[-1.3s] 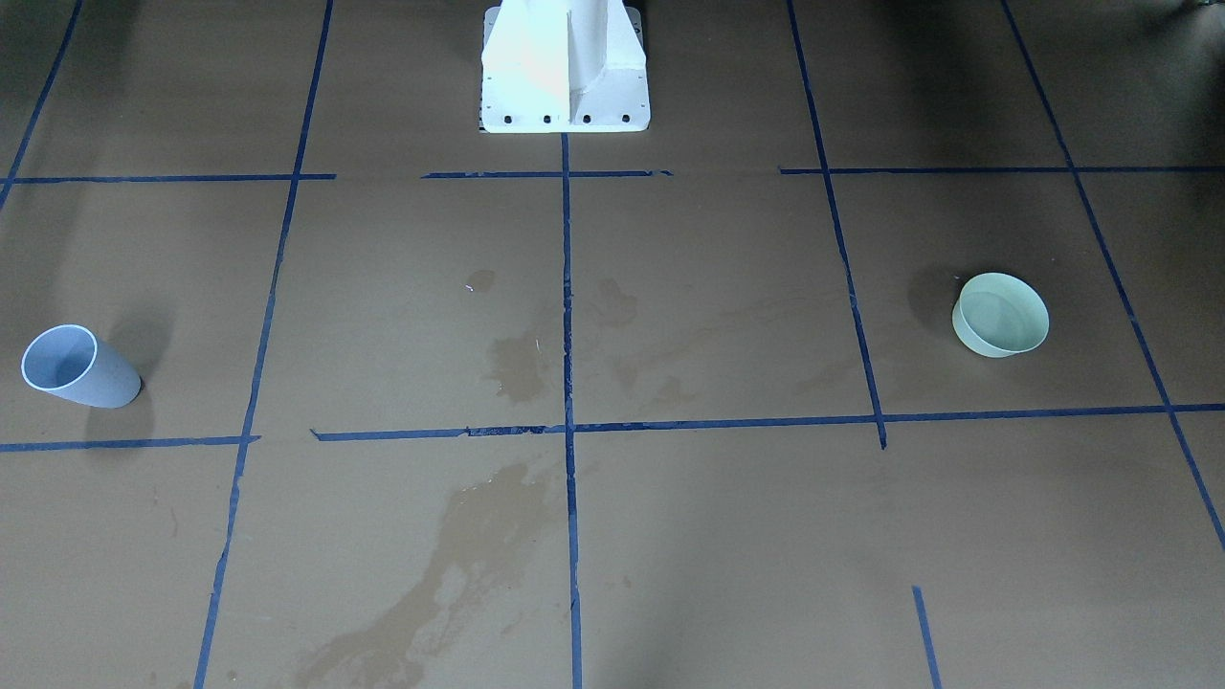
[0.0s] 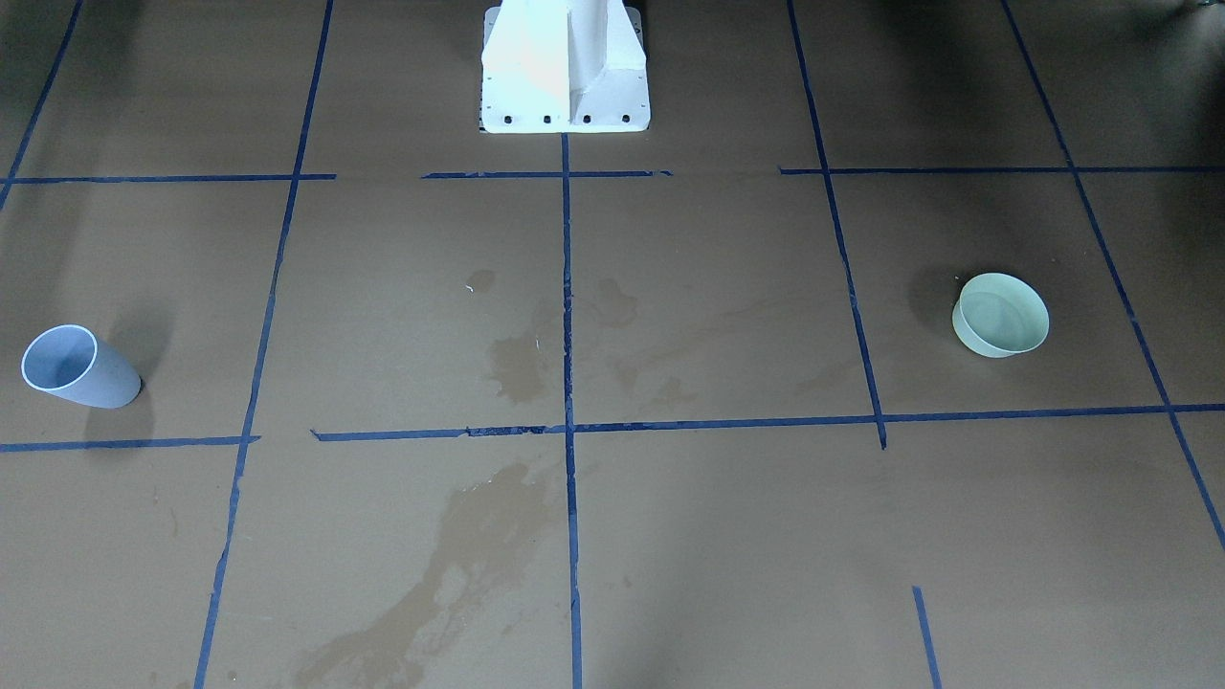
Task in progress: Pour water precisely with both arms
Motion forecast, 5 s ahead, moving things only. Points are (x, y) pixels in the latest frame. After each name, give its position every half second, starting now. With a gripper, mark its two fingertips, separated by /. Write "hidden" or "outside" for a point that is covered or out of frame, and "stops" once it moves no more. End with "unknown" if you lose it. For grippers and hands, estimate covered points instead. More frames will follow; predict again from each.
pale green bowl: (1001, 316) (1001, 316) (1001, 316) (995, 316) (976, 315) (957, 314) (808, 307) (674, 307) (579, 321) (569, 323) (565, 323)
robot's left gripper: outside (1172, 313)/(1108, 305) (1079, 320)/(1023, 317) (1050, 320)/(1005, 317) (1022, 320)/(1020, 320) (989, 322)/(987, 322) (853, 326)/(852, 326) (700, 313)/(698, 313) (616, 326)/(614, 326) (601, 328)/(599, 328) (619, 327)/(585, 328)

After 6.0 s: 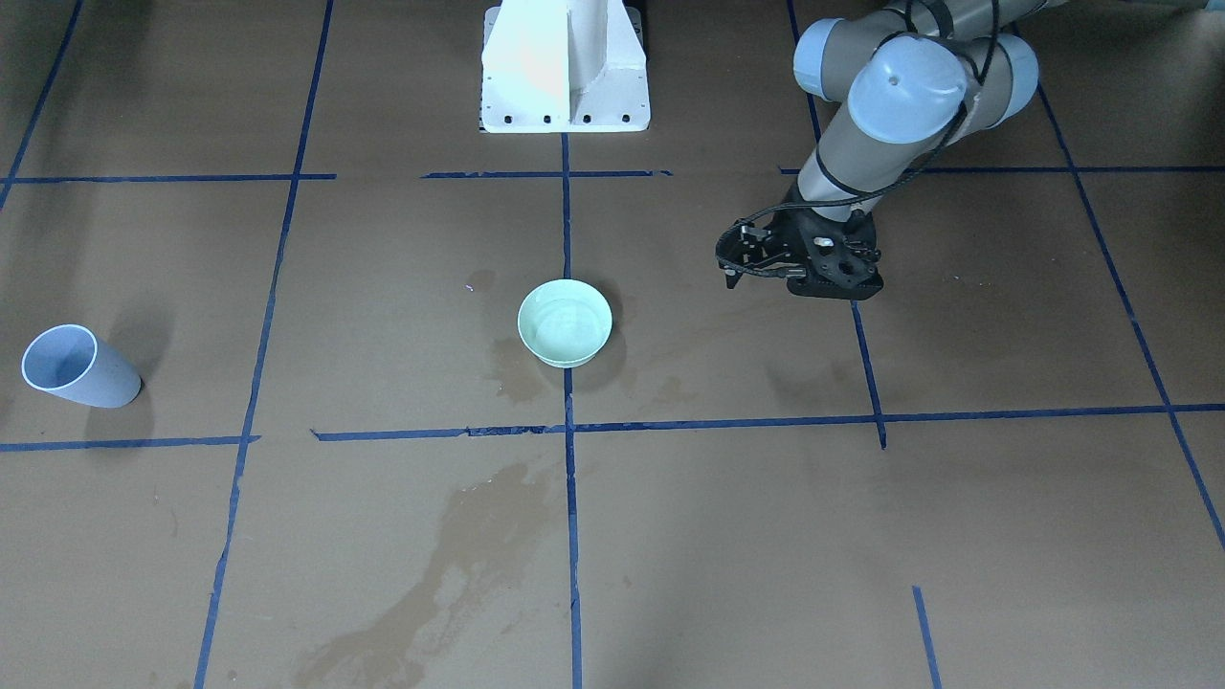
robot's right gripper: outside outside (46, 261)/outside (93, 266)/(16, 275) (128, 290)/(53, 295) (154, 316)/(82, 322) (162, 330)/(89, 336) (141, 351)/(64, 355) (138, 376)/(60, 379) (138, 389)/(60, 391) (130, 395)/(65, 397)

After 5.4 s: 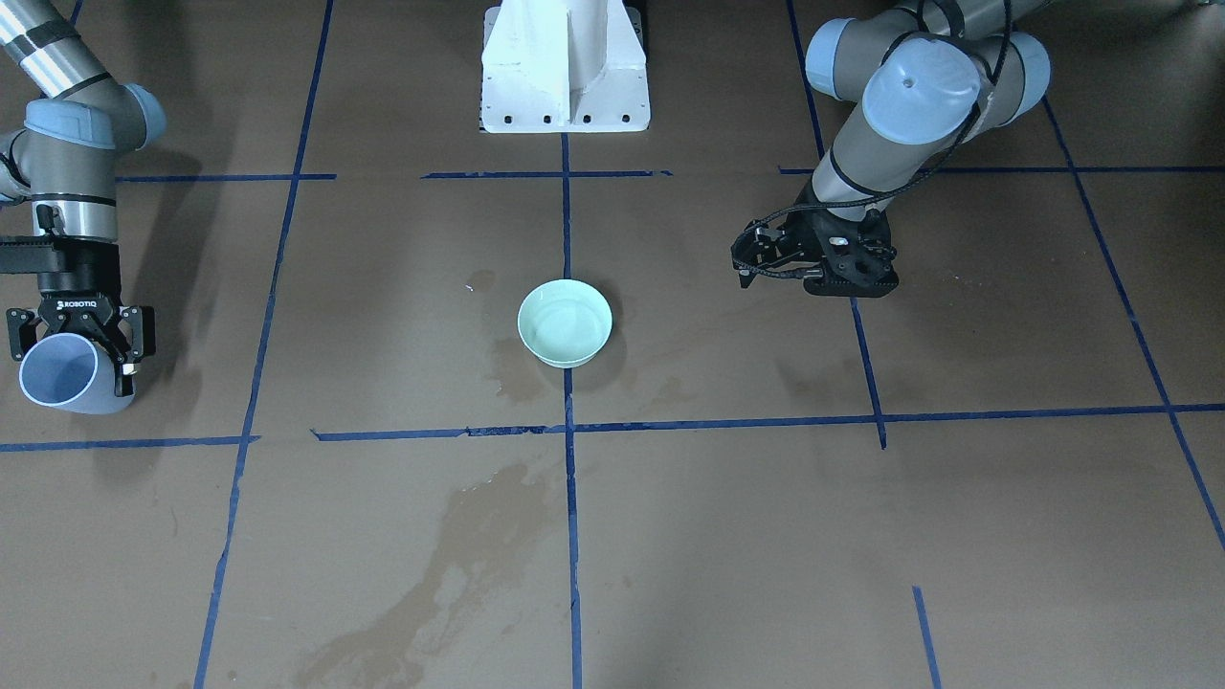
light blue cup: (75, 375) (92, 369) (130, 369) (210, 381) (354, 356) (395, 339) (435, 322) (463, 309) stops
robot's right gripper: (126, 395)/(61, 397) (142, 384)/(72, 392) (179, 392)/(106, 404) (268, 402)/(196, 417) (394, 380)/(327, 391) (471, 344)/(409, 348) (487, 336)/(432, 333) (477, 337)/(434, 330) (478, 334)/(441, 325) (479, 329)/(446, 319) (478, 328)/(448, 317)

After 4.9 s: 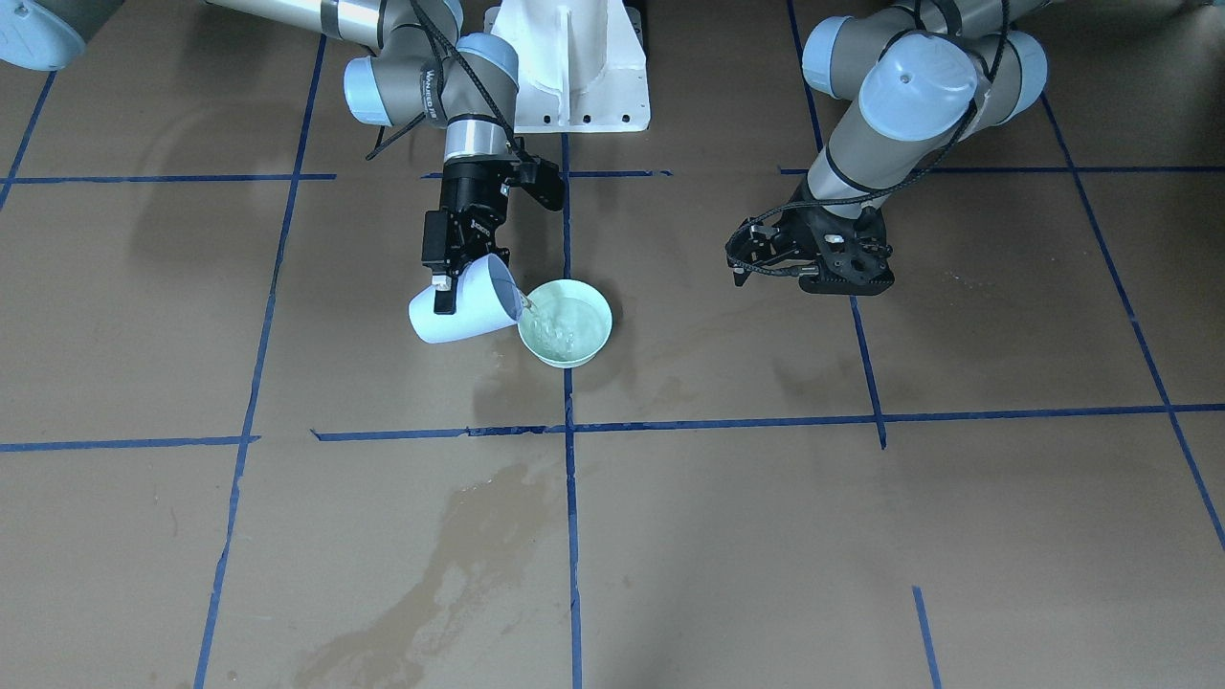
light blue cup: (465, 300) (466, 300) (467, 299) (467, 298) (468, 298) (469, 297) (471, 295) (474, 293) (480, 287) (493, 272) (508, 261)
robot's right gripper: (478, 328)/(447, 318) (478, 327)/(448, 316) (478, 326)/(450, 315) (477, 326)/(451, 314) (477, 325)/(451, 314) (478, 325)/(452, 313) (479, 325)/(453, 313) (481, 323)/(454, 312) (492, 319)/(464, 307) (508, 305)/(471, 294) (536, 287)/(477, 292)

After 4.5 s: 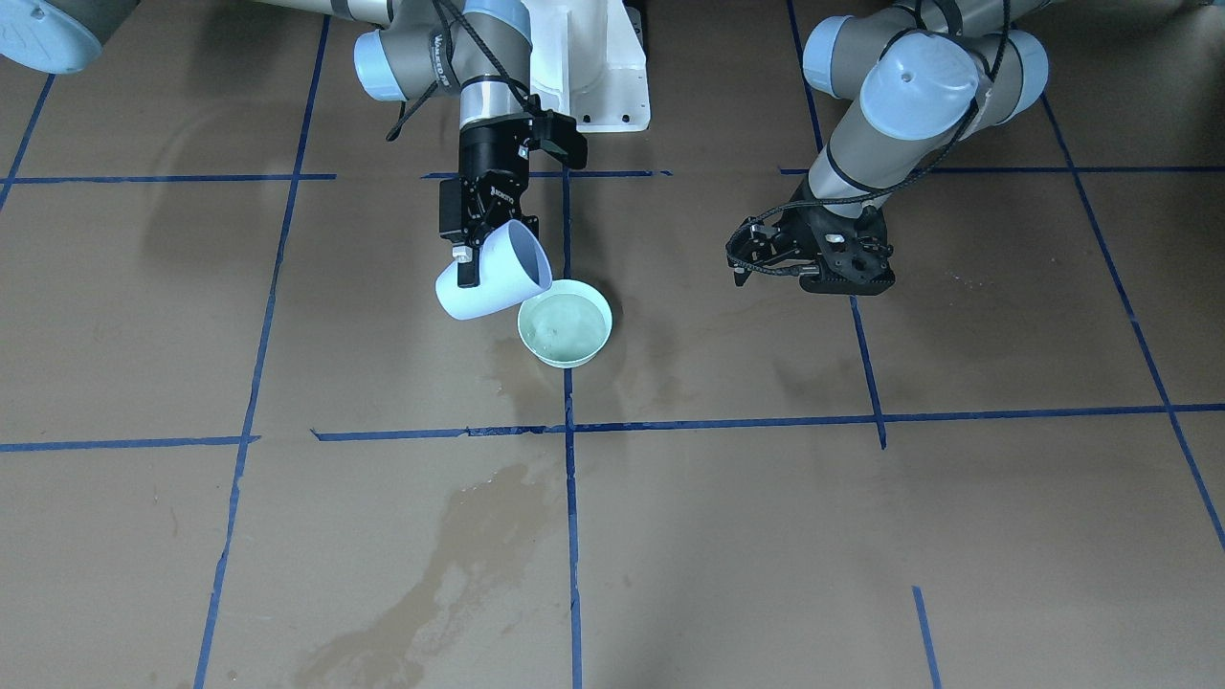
light blue cup: (494, 272) (509, 260) (409, 275) (309, 289) (197, 315) (85, 342) (76, 357) (72, 368) (77, 371) (83, 372) (91, 369)
robot's right gripper: (508, 304)/(471, 293) (536, 287)/(477, 293) (507, 299)/(445, 311) (360, 317)/(294, 323) (212, 327)/(145, 330) (134, 368)/(68, 367) (127, 386)/(62, 384) (115, 390)/(52, 389) (125, 393)/(61, 392) (133, 389)/(58, 389) (148, 371)/(75, 374)

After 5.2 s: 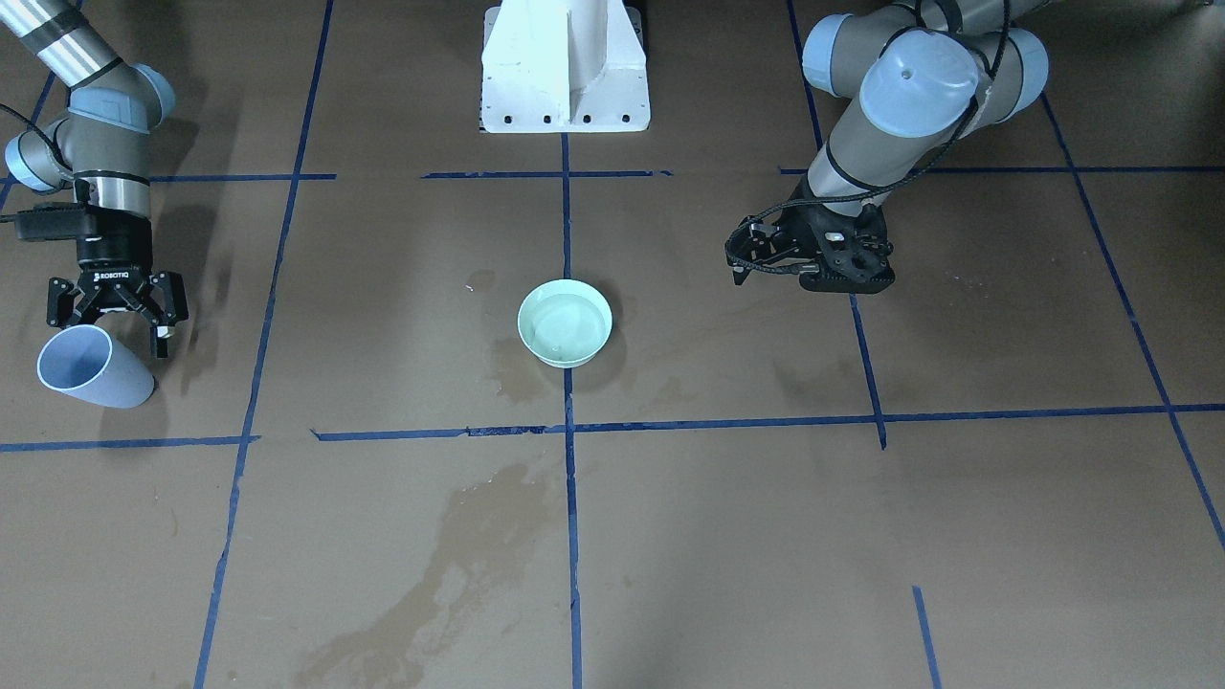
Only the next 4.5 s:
robot's left gripper: (803, 285)/(736, 282) (802, 284)/(735, 281) (801, 282)/(734, 278) (799, 282)/(732, 279) (787, 279)/(720, 277) (748, 274)/(681, 273) (690, 269)/(623, 272) (656, 280)/(590, 284) (644, 281)/(580, 287) (625, 307)/(565, 318)
robot's right gripper: (158, 358)/(87, 363) (164, 323)/(94, 331) (128, 297)/(59, 308) (90, 285)/(21, 299) (10, 303)/outside outside outside outside outside outside

